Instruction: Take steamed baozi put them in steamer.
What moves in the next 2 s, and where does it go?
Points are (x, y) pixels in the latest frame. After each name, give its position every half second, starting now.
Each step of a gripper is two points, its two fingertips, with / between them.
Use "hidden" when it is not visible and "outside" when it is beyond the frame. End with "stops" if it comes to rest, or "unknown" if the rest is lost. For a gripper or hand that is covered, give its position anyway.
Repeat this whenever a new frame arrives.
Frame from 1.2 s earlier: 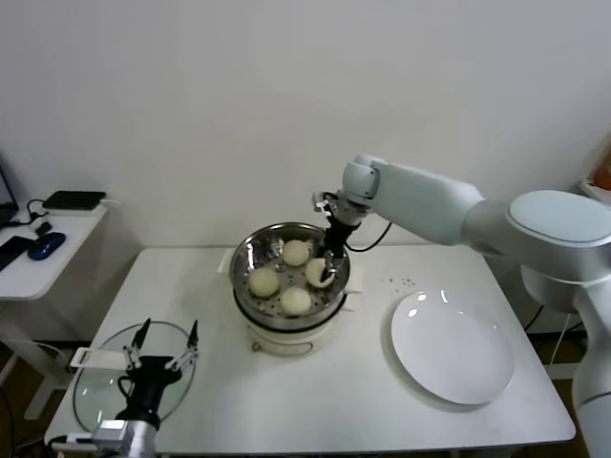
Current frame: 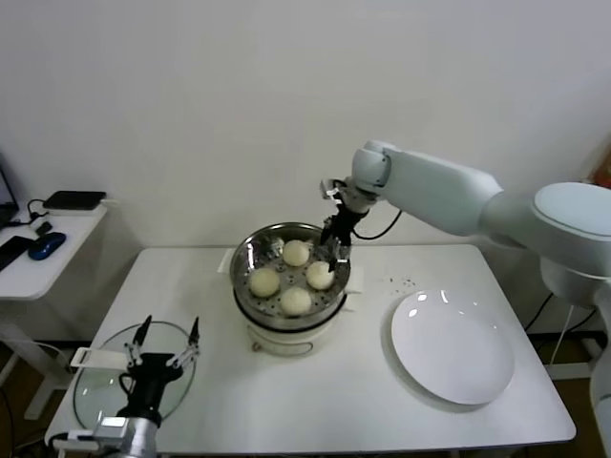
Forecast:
robot's right gripper: (323, 245)/(329, 273) (336, 219)/(343, 249) (354, 211)/(353, 245) (378, 198)/(362, 231) (408, 217)/(379, 239)

